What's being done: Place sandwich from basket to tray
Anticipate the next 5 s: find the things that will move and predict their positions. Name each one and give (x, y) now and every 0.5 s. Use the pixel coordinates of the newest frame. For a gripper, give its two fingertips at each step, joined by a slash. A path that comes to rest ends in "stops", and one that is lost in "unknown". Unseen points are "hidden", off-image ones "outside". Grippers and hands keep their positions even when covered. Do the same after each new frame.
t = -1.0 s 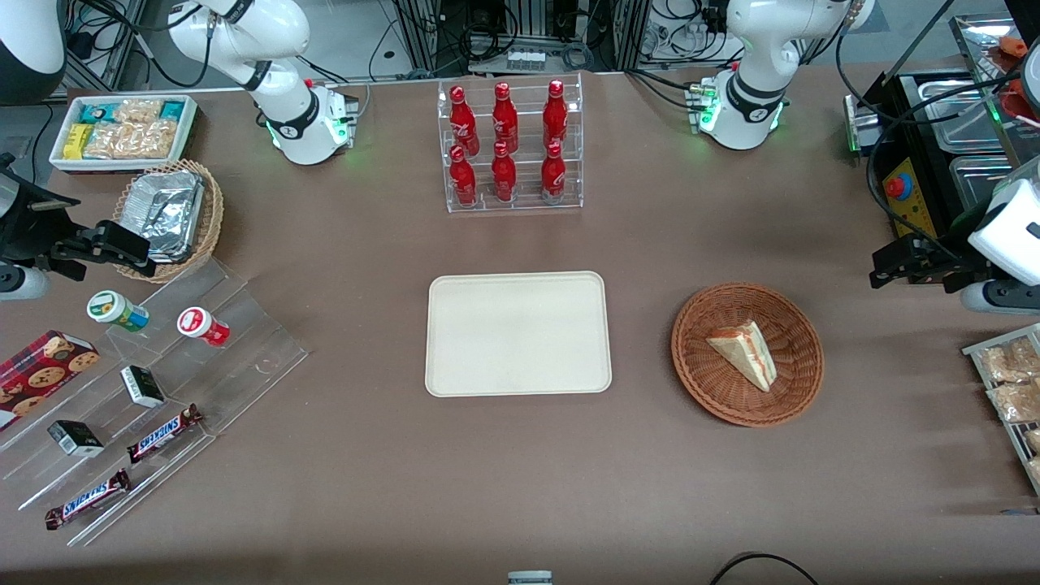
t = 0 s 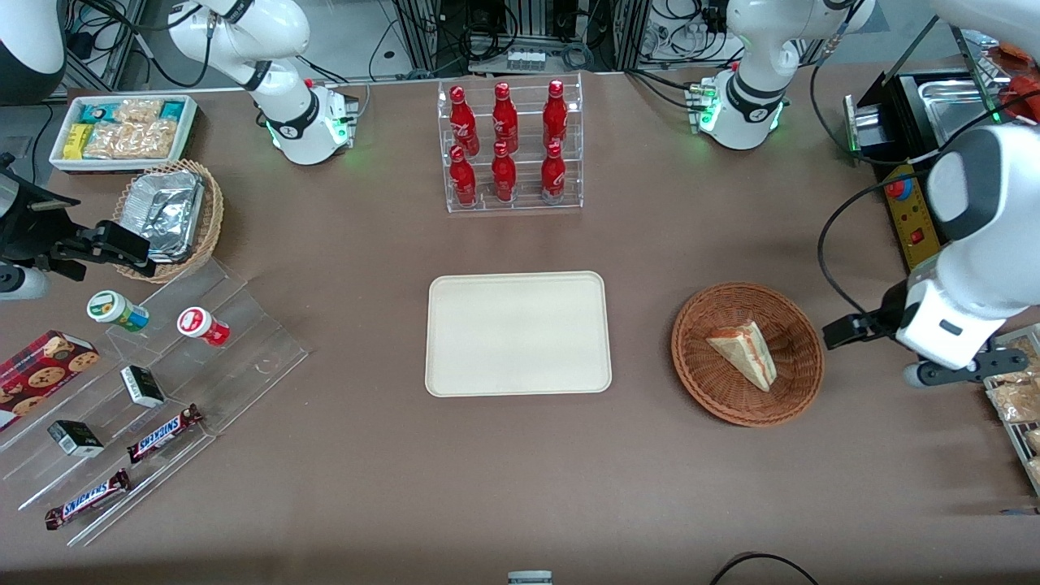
wrapped triangular sandwich: (744, 353) (744, 353) (744, 353) (744, 353) (746, 355) (742, 354) (662, 347) (571, 344) (538, 342) (530, 339) (528, 338)
gripper: (829, 343)/(886, 333) (765, 363)/(807, 339) (746, 359)/(784, 335) (736, 354)/(770, 328) (738, 349)/(760, 330) (748, 341)/(755, 335) (669, 313)/(676, 310) (555, 313)/(562, 312) (535, 320)/(542, 319) (526, 320)/(532, 320) (521, 315)/(560, 311)

